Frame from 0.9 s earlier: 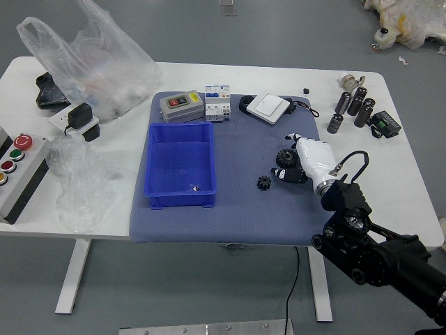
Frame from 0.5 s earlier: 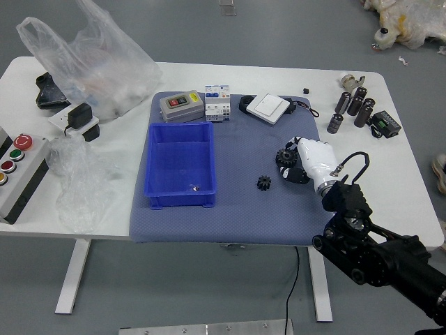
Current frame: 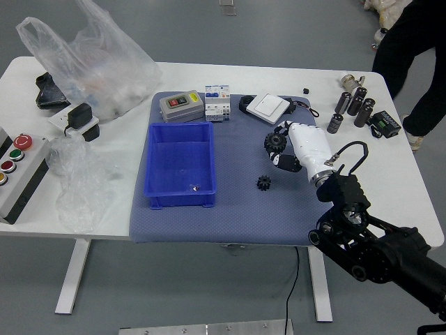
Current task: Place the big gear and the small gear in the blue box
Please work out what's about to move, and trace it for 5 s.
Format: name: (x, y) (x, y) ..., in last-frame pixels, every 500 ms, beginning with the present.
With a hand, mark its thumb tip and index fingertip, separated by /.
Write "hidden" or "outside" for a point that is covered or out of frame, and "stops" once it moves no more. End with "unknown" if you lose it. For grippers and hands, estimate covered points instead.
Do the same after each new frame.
big black gear: (275, 142) (208, 133) (202, 160) (200, 170) stops
small black gear: (264, 183) (264, 183) hidden hidden (264, 183) (264, 183) (264, 183) (264, 181) (261, 168) (221, 147) (200, 145)
white and black robot hand: (270, 153)/(275, 131) (208, 149)/(206, 119) (203, 169)/(198, 143) (203, 174)/(195, 142) (225, 159)/(228, 124) (256, 184)/(261, 156) (253, 188)/(254, 169) (259, 181)/(256, 171) (256, 171)/(253, 158) (218, 153)/(212, 138) (198, 150)/(190, 135)

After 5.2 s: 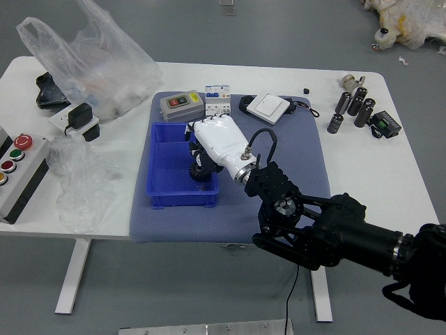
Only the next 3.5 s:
small black gear: (197, 150) (197, 161) stops
white and black robot hand: (194, 154)/(187, 138) (192, 146)/(184, 126) (234, 112)/(231, 89) (289, 146)/(302, 128) (309, 141)/(323, 126) (334, 127)/(350, 114) (333, 115)/(348, 100) (348, 112)/(354, 94)

